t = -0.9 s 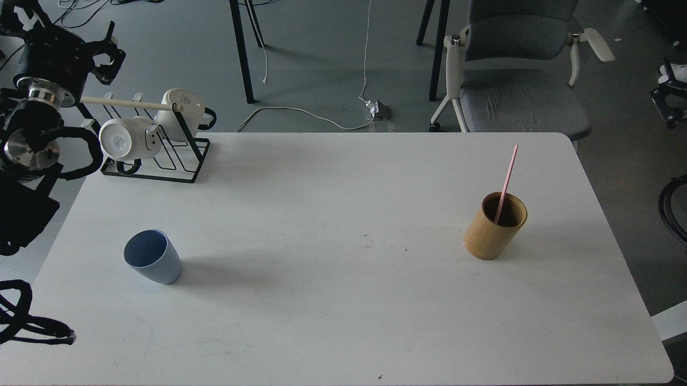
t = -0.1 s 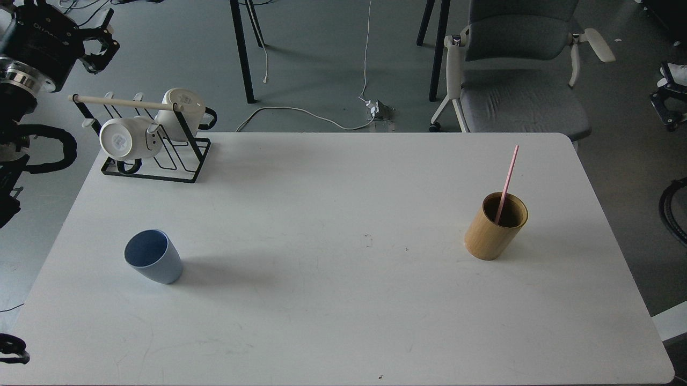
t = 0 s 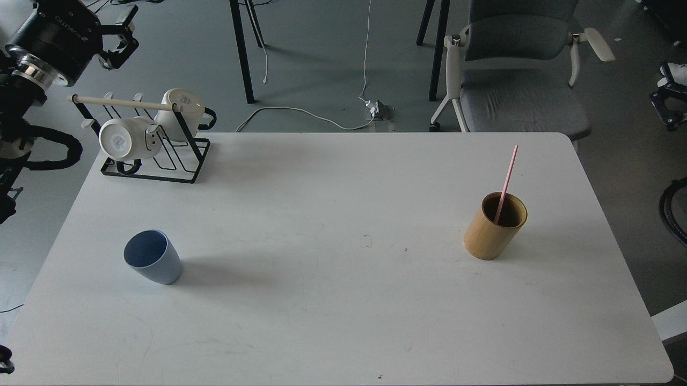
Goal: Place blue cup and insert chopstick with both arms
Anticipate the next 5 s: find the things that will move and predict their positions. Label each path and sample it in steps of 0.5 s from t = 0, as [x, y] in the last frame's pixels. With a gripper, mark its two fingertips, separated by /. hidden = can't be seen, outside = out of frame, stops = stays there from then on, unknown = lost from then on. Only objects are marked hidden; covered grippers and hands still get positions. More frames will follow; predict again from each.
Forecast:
blue cup: [153, 257] [153, 257] [153, 257] [157, 253] [165, 240] [249, 217] [361, 227] [376, 262] [369, 260] stops
robot's left gripper: outside/[143, 9] [193, 86]/[176, 107] [155, 194]/[126, 182] [137, 243]/[113, 233] [137, 239]/[137, 239] [203, 185]/[203, 185] [390, 233]/[390, 233] [367, 236]/[367, 235] [365, 241]/[363, 235] [367, 242]/[358, 220] [381, 53]/[354, 73]
robot's right gripper: outside/[668, 61] outside/[667, 64] outside/[672, 60] outside/[675, 59] outside/[677, 57] outside outside outside outside outside outside

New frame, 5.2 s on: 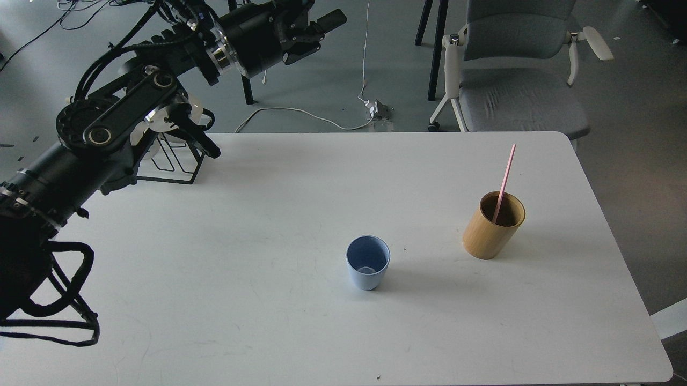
pink chopstick: [503, 196] [503, 196] [503, 196] [503, 197] [504, 195] [507, 166] [468, 95] [375, 166] [370, 214] [371, 231] [372, 232]
robot's left gripper: outside/[335, 3] outside outside/[191, 17] outside/[195, 30] outside/[183, 23] outside/[177, 18] outside/[170, 18] outside/[167, 17] stops
robot's right gripper: outside [597, 95]/[617, 121] [521, 170]/[550, 170] [504, 175]/[528, 173] [497, 173]/[498, 173] [516, 151]/[516, 151] [457, 52]/[458, 52] [372, 148]/[373, 148] [370, 186]/[370, 186] [367, 193]/[379, 189] [388, 123]/[421, 124]

